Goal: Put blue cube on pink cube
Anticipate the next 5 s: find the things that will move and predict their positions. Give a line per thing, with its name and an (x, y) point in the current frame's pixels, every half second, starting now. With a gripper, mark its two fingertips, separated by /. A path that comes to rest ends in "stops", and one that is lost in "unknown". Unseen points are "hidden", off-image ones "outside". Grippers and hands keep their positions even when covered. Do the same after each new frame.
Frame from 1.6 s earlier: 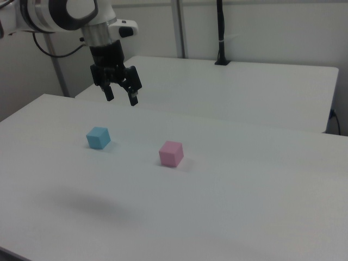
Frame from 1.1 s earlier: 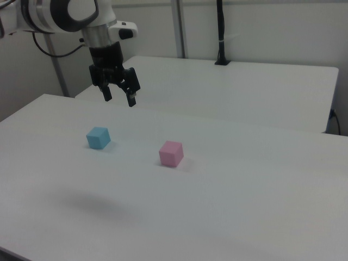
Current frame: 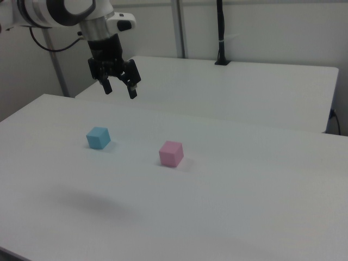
gripper: (134, 98)/(111, 94) (135, 98)/(112, 94) (133, 98)/(111, 93) (133, 99)/(111, 93) (133, 99)/(111, 94) (131, 100)/(109, 95) (117, 105)/(97, 100) (113, 113)/(95, 107) (105, 121)/(88, 115) (104, 127)/(89, 122) (104, 132)/(89, 128)

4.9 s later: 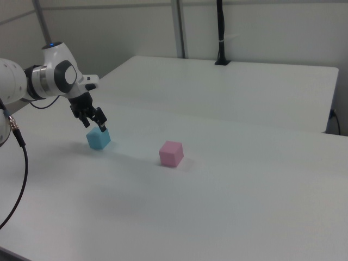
blue cube: (98, 138) (98, 138) (98, 138) (100, 133) (102, 127) (104, 121) (117, 115) (129, 109) (142, 106) (151, 112) (161, 117)
gripper: (104, 131)/(89, 126) (100, 134)/(85, 130) (103, 140)/(89, 136) (102, 140)/(92, 138) (101, 135)/(93, 133) (107, 123)/(98, 121) (124, 110)/(113, 110) (138, 106)/(125, 106) (148, 107)/(135, 106) (154, 108)/(141, 107) (167, 120)/(154, 119)

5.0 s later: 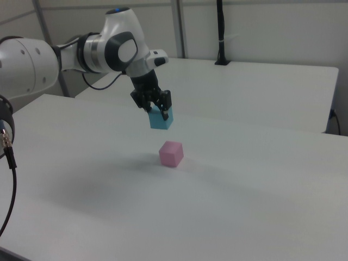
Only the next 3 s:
blue cube: (161, 117) (164, 127) (168, 137) stops
gripper: (167, 119)/(154, 118) (171, 132)/(159, 131) (173, 139)/(161, 138) (177, 139)/(157, 137) (179, 130)/(159, 128) (146, 98)/(126, 92) (117, 93)/(97, 86)

